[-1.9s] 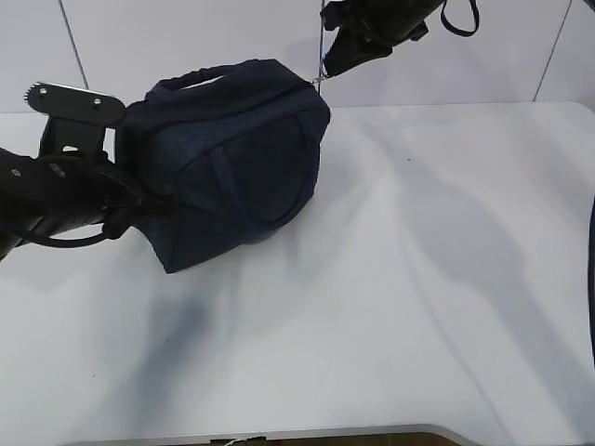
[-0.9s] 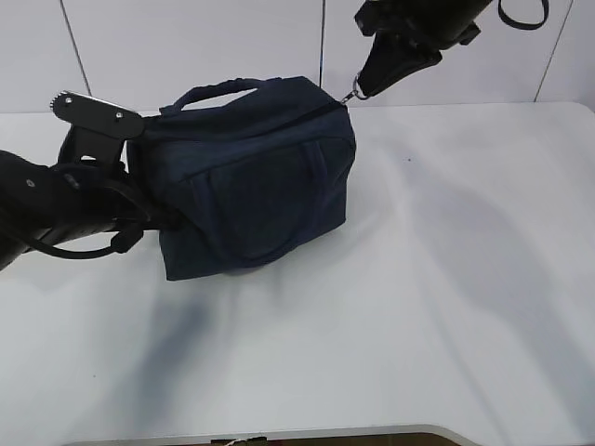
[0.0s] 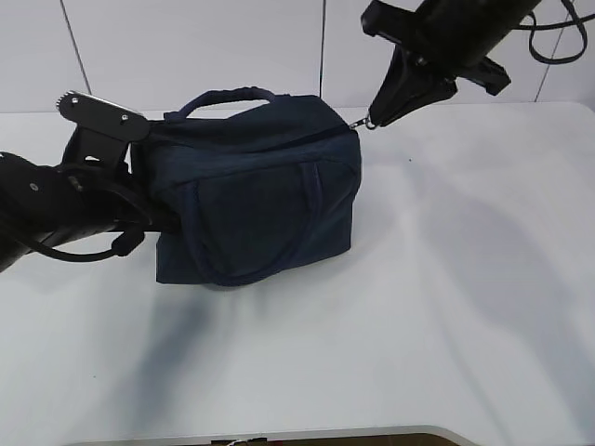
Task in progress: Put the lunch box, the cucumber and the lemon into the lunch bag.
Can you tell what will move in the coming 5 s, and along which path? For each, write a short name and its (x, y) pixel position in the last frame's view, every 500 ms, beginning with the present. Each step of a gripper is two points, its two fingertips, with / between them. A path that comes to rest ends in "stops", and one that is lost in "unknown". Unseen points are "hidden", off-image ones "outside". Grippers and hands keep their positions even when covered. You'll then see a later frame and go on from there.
robot's left gripper: (153, 193)/(155, 193) (153, 193)/(155, 193) (154, 193)/(155, 193) (153, 193)/(155, 193) (153, 193)/(154, 193) (153, 193)/(155, 194) (154, 194)/(155, 194) (144, 175)/(178, 188) (148, 93)/(184, 131) (288, 86)/(311, 127) (334, 130)/(350, 171)
robot's right gripper: (376, 118)/(376, 118) (365, 112)/(365, 113) (375, 106)/(376, 106) (353, 107)/(353, 107) (357, 110)/(357, 110) (375, 127)/(375, 127) (375, 133)/(375, 133) stops

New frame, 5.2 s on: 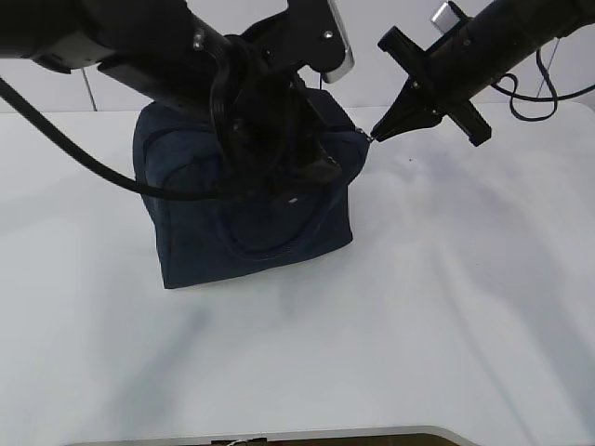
navy blue lunch bag: (250, 180) (249, 180) (248, 180) (248, 180) (248, 180) (246, 180) (258, 174) (263, 172) (268, 171) stops
robot's left gripper: (331, 135)/(343, 173) (320, 147)/(326, 171) (315, 122)/(323, 158) (311, 108)/(318, 144) (312, 131)/(314, 143) (305, 141)/(305, 142) (305, 123)/(305, 124) (309, 112)/(309, 113) (309, 110)/(309, 111) stops
robot's right gripper: (376, 135)/(377, 135) (372, 132)/(373, 132) (372, 132)/(372, 132) (372, 132)/(372, 132) (372, 132)/(372, 133) (380, 113)/(380, 113) (395, 125)/(396, 125) (409, 155)/(410, 156) (404, 172)/(405, 172) (400, 172)/(400, 172) (384, 164)/(399, 170)

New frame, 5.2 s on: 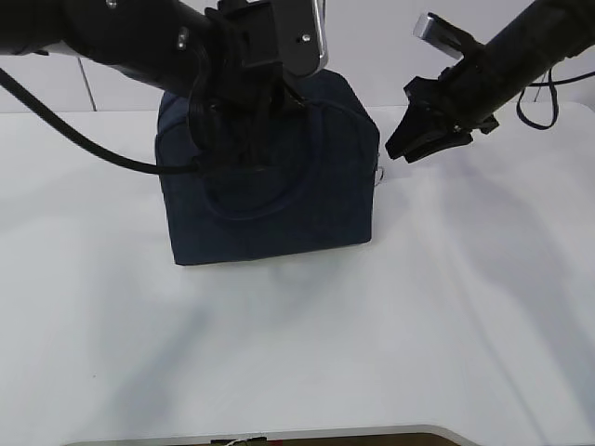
robot's left gripper: (309, 106)/(309, 107) (304, 106)/(304, 107) (306, 116)/(306, 117) (298, 124)/(301, 154) (268, 93)/(271, 139) (134, 32)/(153, 73) outside outside outside stops
robot's right gripper: (390, 153)/(405, 157) (405, 119)/(419, 119) (388, 58)/(400, 62) (400, 23)/(413, 25) (429, 16)/(443, 13) outside outside outside outside outside outside

